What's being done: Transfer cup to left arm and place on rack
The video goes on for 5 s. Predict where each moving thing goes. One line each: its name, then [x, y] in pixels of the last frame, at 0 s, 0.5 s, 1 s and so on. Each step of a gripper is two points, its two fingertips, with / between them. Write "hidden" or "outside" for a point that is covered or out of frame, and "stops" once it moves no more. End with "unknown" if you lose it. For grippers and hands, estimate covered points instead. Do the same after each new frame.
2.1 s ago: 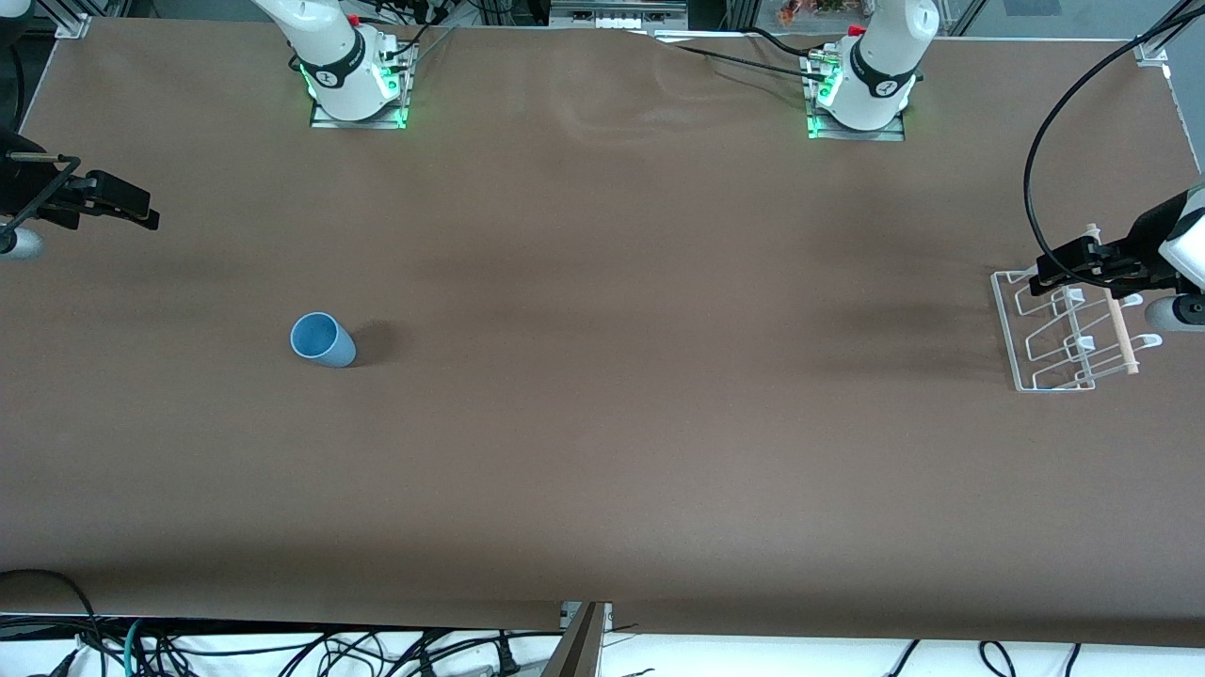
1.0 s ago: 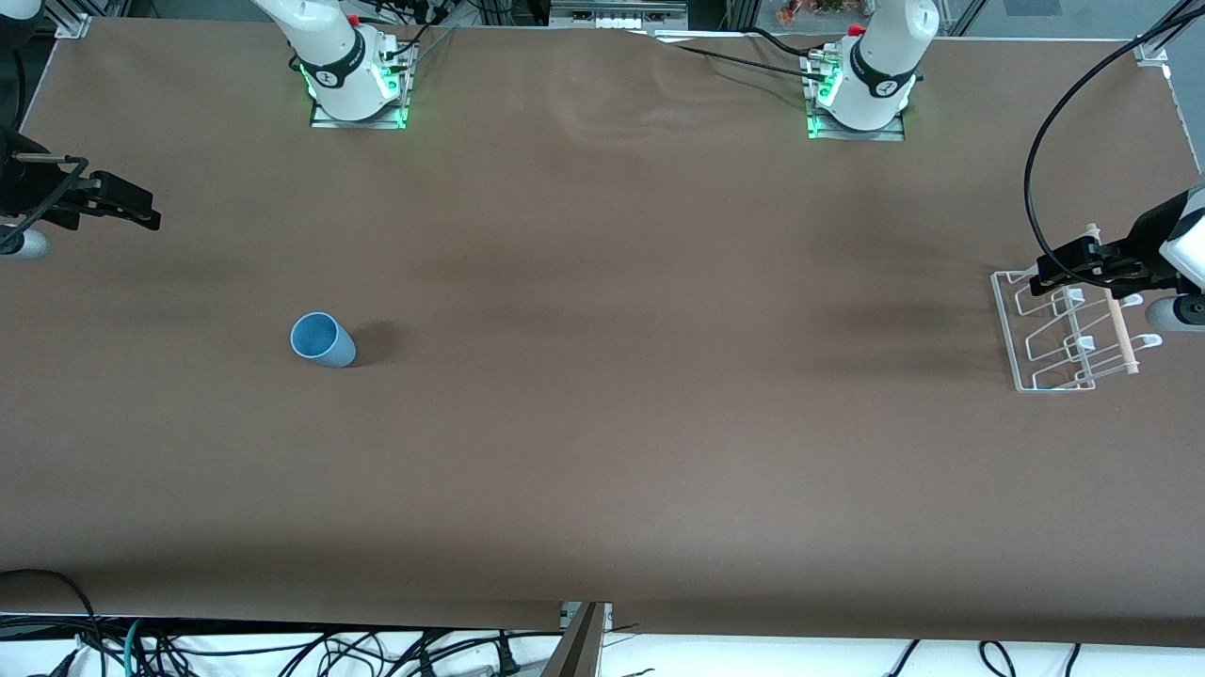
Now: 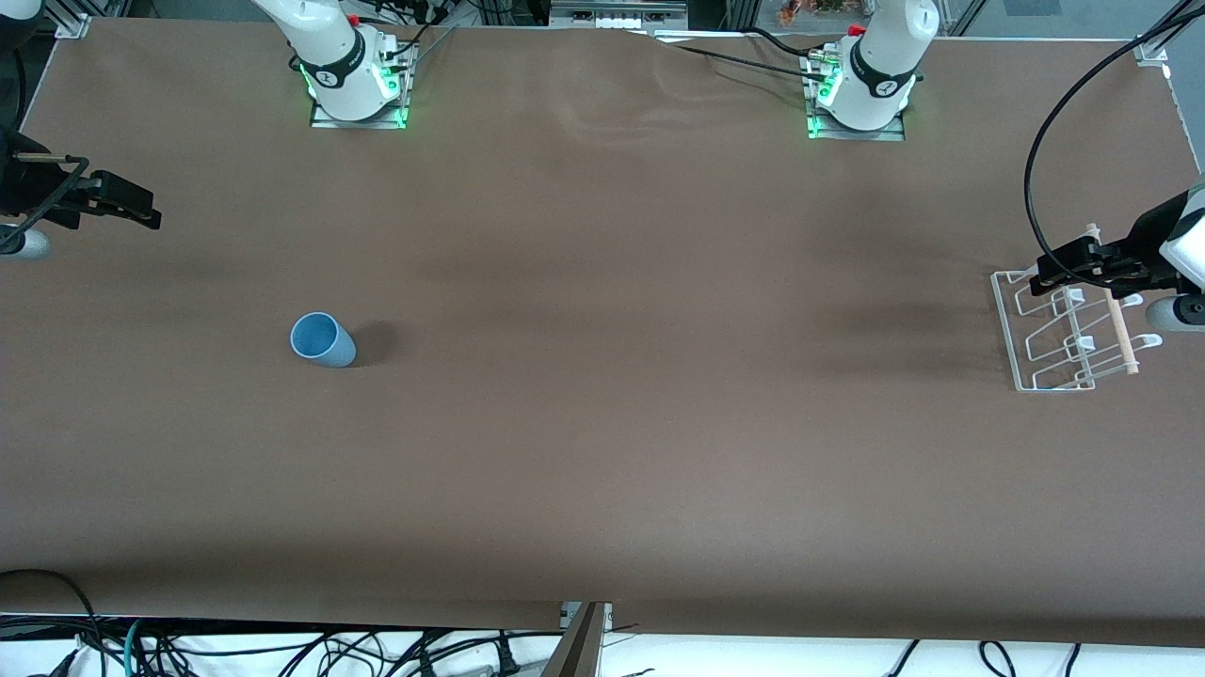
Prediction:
blue plastic cup: [322, 340] [322, 340] [322, 340] [322, 340] [322, 340] [322, 340] [322, 340] [322, 340] [322, 342] [388, 337] [455, 331]
robot's left gripper: [1034, 288]/[1108, 291] [1036, 288]/[1110, 290] [1036, 288]/[1110, 291] [1030, 287]/[1103, 289] [1028, 287]/[1100, 290] [1019, 290]/[1090, 294] [982, 285]/[1046, 311] [920, 272]/[962, 328] [870, 283]/[899, 348] [857, 280]/[874, 349] [815, 260]/[821, 329]
robot's right gripper: [81, 222]/[155, 222] [82, 222]/[156, 222] [106, 235]/[178, 233] [169, 301]/[233, 299] [209, 323]/[266, 324] [252, 324]/[304, 329] [270, 332]/[314, 336] [297, 342]/[305, 343] [297, 343]/[300, 343] [320, 331]/[323, 331] [418, 326]/[420, 326]

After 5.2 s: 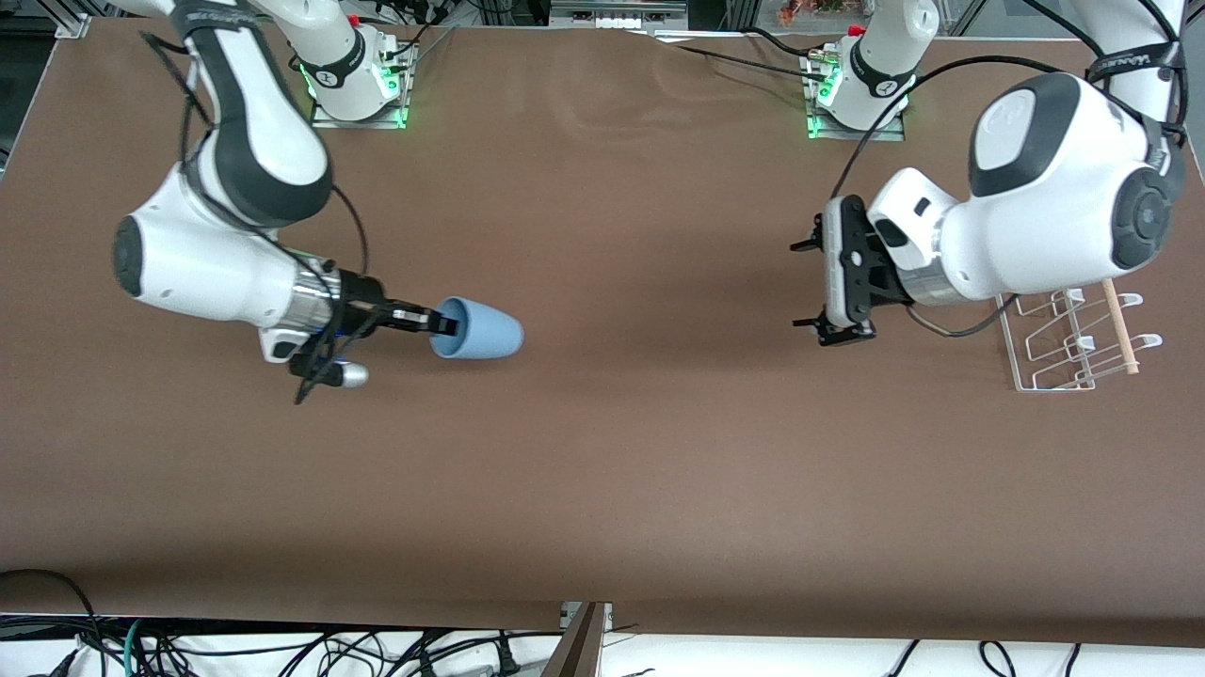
blue plastic cup: [476, 329] [556, 319] [636, 309] [684, 300] [698, 292] [702, 291] [751, 301] [854, 321] [957, 341] hidden [1171, 297]
robot's left gripper: [794, 252]/[796, 321] [741, 252]/[741, 320] [720, 266]/[721, 331] [718, 278]/[722, 342] [699, 273]/[703, 338] [696, 281]/[699, 332] [696, 282]/[701, 333] [753, 298]/[763, 349] [935, 317]/[954, 364] [1113, 286]/[1137, 333] [1173, 273]/[1180, 323]
robot's right gripper: [456, 328]/[458, 328] [588, 321]/[590, 322] [634, 302]/[636, 303] [654, 301]/[657, 301] [677, 287]/[679, 287] [676, 291]/[678, 291] [677, 286]/[686, 287] [651, 275]/[694, 275] [505, 277]/[556, 283] [319, 287]/[375, 289] [186, 286]/[255, 281]

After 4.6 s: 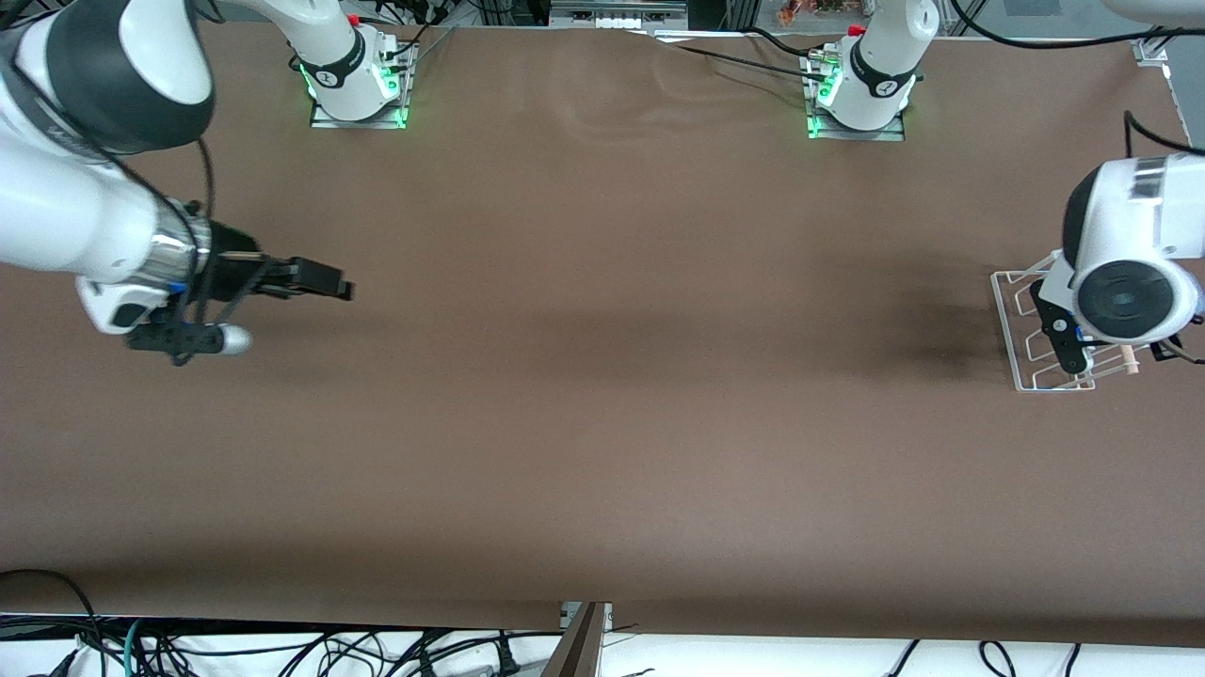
blue plastic cup: hidden [1171, 297] [1135, 255] [1123, 243] [1113, 237] [1089, 246] [1054, 261] hidden hidden [1028, 273] [1028, 273]
robot's left gripper: [1138, 281]/[1161, 329] [1173, 273]/[1178, 322] [1142, 234]/[1145, 280] [1115, 215]/[1116, 260] [1126, 220]/[1126, 264] [1104, 227]/[1106, 269] [1100, 236]/[1106, 288] [1083, 251]/[1121, 298] [1090, 282]/[1166, 321] [1042, 286]/[1127, 302] [1017, 283]/[1090, 274]
robot's right gripper: [292, 291]/[349, 292] [174, 280]/[244, 275] [167, 252]/[238, 249] [116, 272]/[195, 272] [116, 270]/[196, 271] [112, 268]/[192, 269] [110, 270]/[187, 271] [93, 239]/[166, 238] [88, 227]/[161, 228] [84, 226]/[158, 227] [74, 221]/[149, 223]

